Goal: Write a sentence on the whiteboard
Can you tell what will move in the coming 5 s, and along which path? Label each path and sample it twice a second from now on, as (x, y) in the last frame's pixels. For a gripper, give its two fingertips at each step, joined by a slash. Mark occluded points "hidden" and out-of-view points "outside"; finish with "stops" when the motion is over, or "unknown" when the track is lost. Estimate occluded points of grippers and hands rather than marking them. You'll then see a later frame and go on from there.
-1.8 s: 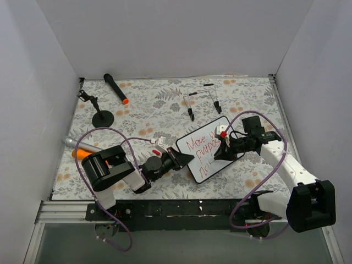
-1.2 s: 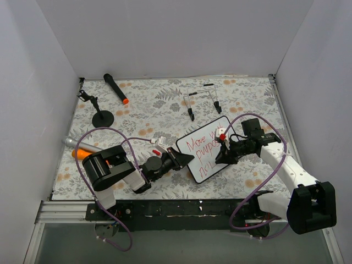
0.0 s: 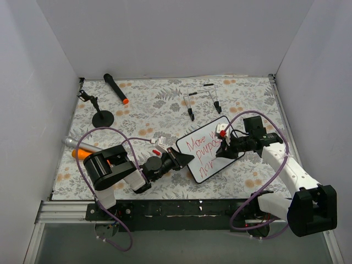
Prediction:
whiteboard: (211, 150) (211, 150) (211, 150) (211, 150) (211, 149) (209, 149) (206, 149) (203, 149) (196, 145) (190, 133) (187, 122)
white marker with red tip: (218, 156) (220, 157) (221, 156) (222, 151) (224, 147) (228, 146) (232, 145) (236, 145) (237, 147) (239, 147) (242, 147)
robot's left gripper: (193, 156)/(194, 156) (193, 156)/(194, 156) (193, 156)/(194, 156) (193, 157)/(194, 156) (193, 157)/(194, 157) (194, 157)/(195, 157) (193, 157)/(194, 157) (187, 154)/(188, 154) (176, 149)/(177, 150) (171, 138)/(172, 139) (167, 131)/(168, 132)
robot's right gripper: (216, 154)/(216, 153) (218, 159)/(218, 158) (218, 159)/(218, 157) (218, 150)/(219, 149) (221, 144)/(221, 142) (227, 144)/(227, 142) (235, 141)/(236, 140) (236, 143)/(236, 142) (237, 144)/(237, 143) stops

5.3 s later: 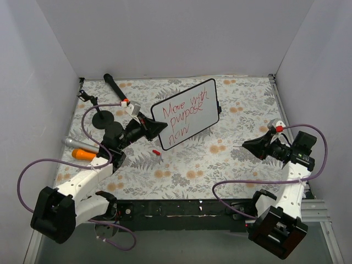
whiteboard: (185, 114) (188, 108) (191, 102) (193, 96) (194, 95) (195, 95) (198, 90) (200, 85) (200, 90) stops
robot's left gripper: (167, 123)/(167, 123) (170, 111)/(170, 111) (172, 103)/(173, 103) (172, 102)/(173, 102) (173, 101)/(174, 101) (174, 100)/(175, 100) (179, 92)/(179, 92) (182, 88)/(182, 88) (182, 90)/(183, 90) (182, 91)/(182, 92) (180, 95)/(181, 96)

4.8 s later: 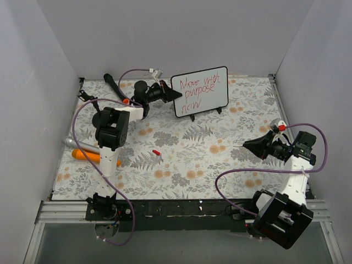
robot's left gripper: (181, 94)/(181, 94) (179, 97)/(180, 97) (177, 100)/(179, 100) (174, 101)/(179, 104) (166, 100)/(176, 103) (148, 108)/(160, 99) (154, 151)/(168, 137) (149, 160)/(160, 152) (154, 156)/(162, 150) (152, 157)/(156, 153) (151, 156)/(156, 152)

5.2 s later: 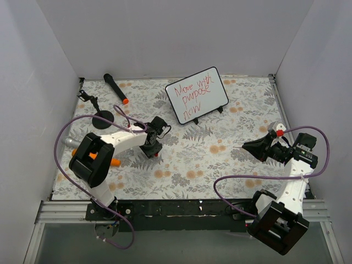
red marker cap: (156, 153) (156, 153) (156, 152) (156, 152) (156, 152) (159, 153) (169, 153) (171, 153) (170, 153) hidden hidden
robot's left gripper: (152, 156)/(156, 153) (154, 153)/(159, 150) (153, 153)/(159, 150) (153, 153)/(157, 151) (154, 152)/(157, 152) (155, 153)/(158, 152) (168, 153)/(171, 154) (170, 153)/(174, 155) (168, 153)/(171, 154) (168, 154)/(171, 154) (174, 152)/(176, 154)

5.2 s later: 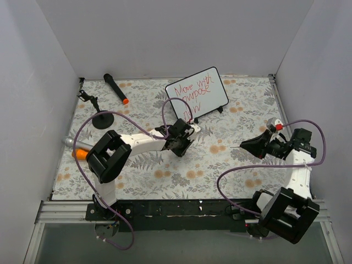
white marker with red tip: (241, 146) (229, 145) (224, 145) (220, 145) stops
robot's left gripper: (181, 152)/(183, 154) (187, 152)/(189, 154) (196, 153)/(197, 155) (202, 155)/(203, 157) stops
robot's right gripper: (241, 143)/(241, 142) (229, 141)/(229, 140) (220, 144)/(221, 144) (217, 143)/(217, 142) stops

